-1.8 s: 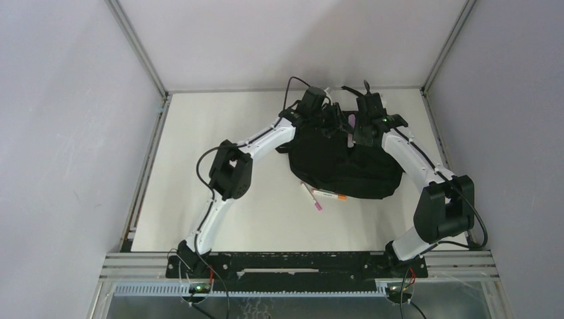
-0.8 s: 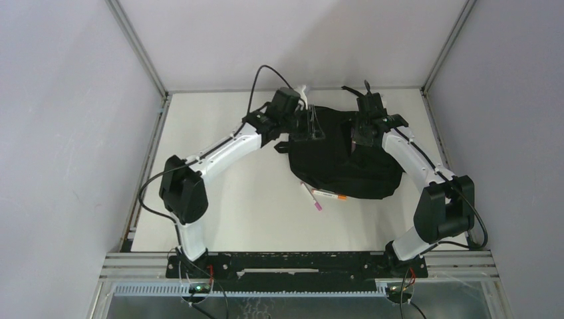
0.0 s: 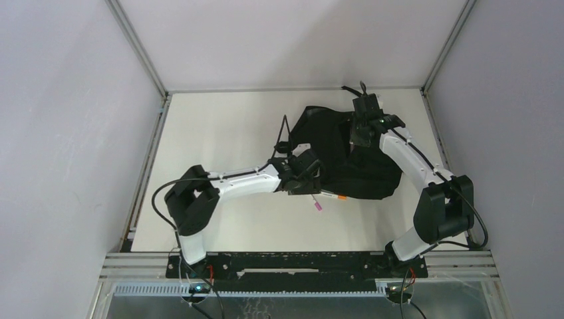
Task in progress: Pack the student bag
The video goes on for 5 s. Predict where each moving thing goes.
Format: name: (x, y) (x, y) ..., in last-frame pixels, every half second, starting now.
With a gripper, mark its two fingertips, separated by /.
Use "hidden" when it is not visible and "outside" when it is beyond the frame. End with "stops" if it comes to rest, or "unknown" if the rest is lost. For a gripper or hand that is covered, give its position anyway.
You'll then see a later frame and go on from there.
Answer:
white marker with pink cap: (311, 197) (308, 197) (295, 184) (281, 171) (321, 139) (341, 135) (349, 142) (352, 144) hidden hidden hidden
robot's left gripper: (302, 192)/(318, 191) (302, 197)/(311, 196) (289, 196)/(292, 196) (278, 178)/(278, 178) (325, 127)/(325, 127) (347, 142)/(347, 142) (346, 139)/(349, 138) (337, 154)/(344, 152) (345, 156)/(348, 156) (338, 159)/(341, 159) (316, 198)/(326, 201)

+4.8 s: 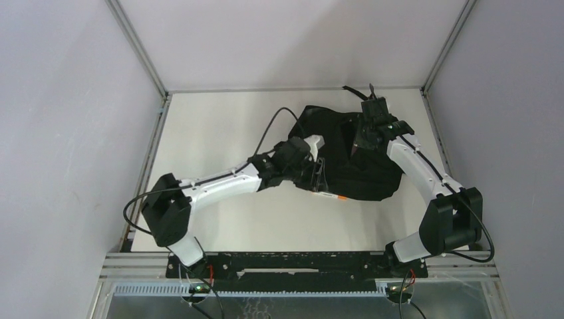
white marker with orange cap: (329, 195) (329, 195) (329, 195) hidden hidden hidden (323, 203) (324, 206) (322, 208) stops
robot's left gripper: (318, 186)/(327, 188) (318, 202)/(329, 208) (332, 193)/(341, 203) (335, 189)/(344, 199) (333, 192)/(340, 204) (326, 197)/(332, 208) (319, 202)/(325, 211) (320, 208)/(320, 208) (312, 189)/(312, 189) (313, 199)/(322, 208) (311, 204)/(323, 217)

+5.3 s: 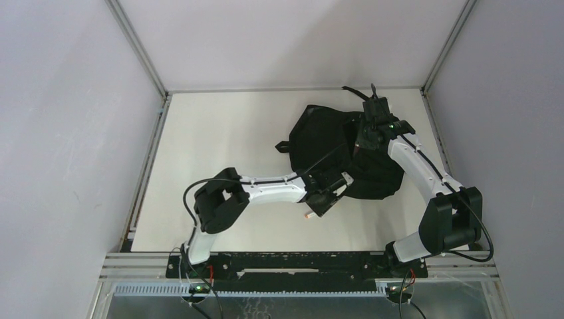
white marker with orange cap: (321, 209) (309, 210) (323, 174) hidden hidden hidden hidden hidden hidden hidden hidden
robot's left gripper: (316, 207)/(322, 213) (308, 210)/(308, 210) (314, 180)/(314, 180) (343, 147)/(343, 147) (353, 140)/(357, 138) (338, 142)/(343, 140) (320, 184)/(326, 187) (330, 197)/(335, 207) (340, 179)/(347, 192) (340, 187)/(348, 199) (329, 196)/(335, 206)
robot's right gripper: (361, 143)/(361, 143) (361, 143)/(361, 143) (361, 142)/(361, 142) (361, 142)/(361, 142) (359, 143)/(359, 143) (361, 142)/(361, 142) (354, 123)/(354, 123) (356, 127)/(356, 127) (362, 128)/(362, 128) stops

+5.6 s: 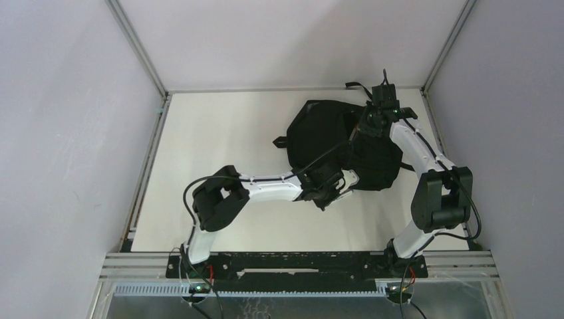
black backpack: (344, 146) (344, 146) (344, 147) (341, 152) (340, 153) (340, 153) (339, 156) stops
white marker with teal cap: (337, 198) (324, 199) (317, 174) (333, 145) (345, 134) hidden hidden hidden hidden hidden hidden
robot's left gripper: (328, 204)/(328, 204) (313, 206)/(313, 206) (310, 186)/(310, 186) (329, 155)/(329, 155) (342, 143)/(342, 143) (340, 146)/(347, 142) (325, 132)/(332, 130) (313, 142)/(322, 140) (312, 147)/(320, 147) (311, 148)/(320, 148) (313, 144)/(326, 145)
robot's right gripper: (361, 130)/(361, 130) (362, 131)/(362, 131) (362, 133)/(362, 133) (355, 139)/(355, 139) (353, 140)/(353, 140) (354, 141)/(354, 141) (348, 148)/(348, 148) (362, 134)/(371, 137) (351, 131)/(354, 132) (353, 122)/(357, 124) (343, 148)/(346, 149)

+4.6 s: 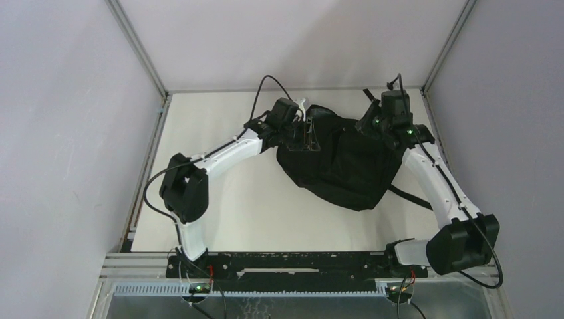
black backpack: (339, 159) (339, 159) (339, 159) (339, 159) (339, 159) (339, 159) (339, 159) (335, 162) (327, 169) (320, 175) (320, 175)
robot's left gripper: (310, 149)/(320, 149) (314, 145)/(326, 146) (319, 146)/(330, 147) (314, 153)/(326, 154) (309, 157)/(320, 158) (293, 149)/(305, 149) (276, 153)/(288, 149) (281, 162)/(281, 162) (259, 184)/(262, 183) (265, 148)/(274, 145) (308, 141)/(317, 139)
robot's right gripper: (357, 125)/(360, 127) (344, 148)/(347, 149) (359, 133)/(362, 135) (352, 130)/(357, 137) (350, 127)/(352, 131) (350, 128)/(350, 128) (347, 129)/(347, 129) (348, 133)/(348, 133) (329, 140)/(329, 140) (325, 141)/(325, 141) (328, 146)/(328, 146)

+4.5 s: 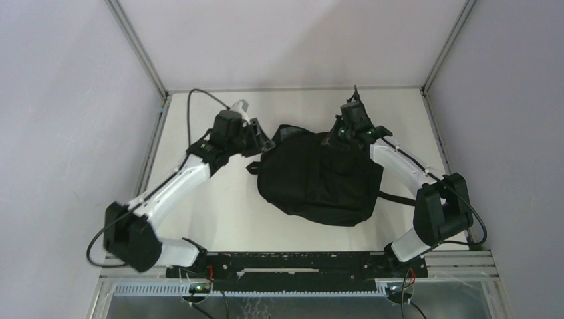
robot's left gripper: (265, 148)/(274, 145) (309, 141)/(317, 139) (318, 140)/(326, 138) (324, 142)/(324, 142) (324, 139)/(324, 139) (313, 130)/(313, 130) (311, 139)/(314, 138) (313, 153)/(327, 154) (311, 157)/(325, 158) (317, 159)/(317, 159) (311, 152)/(311, 152)
robot's right gripper: (325, 142)/(325, 142) (328, 146)/(328, 146) (328, 145)/(328, 145) (329, 145)/(329, 145) (328, 150)/(328, 150) (321, 174)/(321, 174) (323, 182)/(323, 182) (323, 182)/(323, 182) (323, 183)/(323, 183) (322, 184)/(322, 184) (315, 198)/(315, 198)

